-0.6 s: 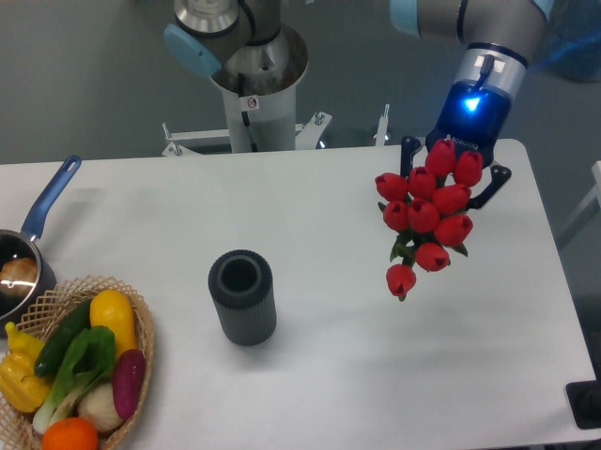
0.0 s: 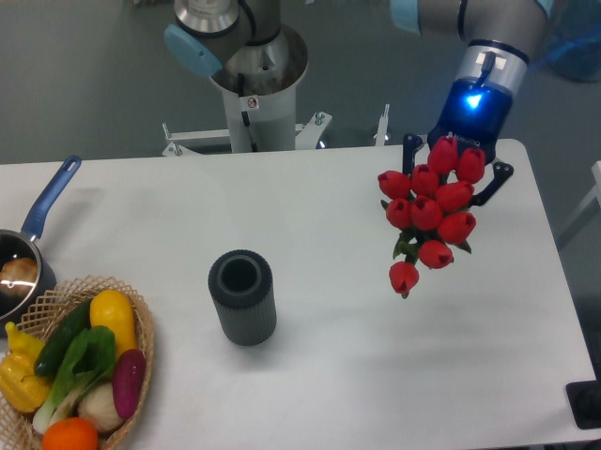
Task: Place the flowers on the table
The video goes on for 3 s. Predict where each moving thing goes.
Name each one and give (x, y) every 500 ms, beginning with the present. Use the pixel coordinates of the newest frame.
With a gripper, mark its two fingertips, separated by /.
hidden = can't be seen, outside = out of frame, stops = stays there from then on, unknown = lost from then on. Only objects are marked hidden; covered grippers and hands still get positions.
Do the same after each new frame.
red tulip bouquet: (431, 211) (442, 208) (431, 225) (420, 241) (397, 273) (378, 302) (376, 304)
gripper: (445, 232)/(412, 219) (464, 218)/(430, 209) (474, 213)/(441, 205) (458, 223)/(429, 214) (426, 257)/(402, 243) (427, 281)/(405, 266) (446, 295)/(401, 267)

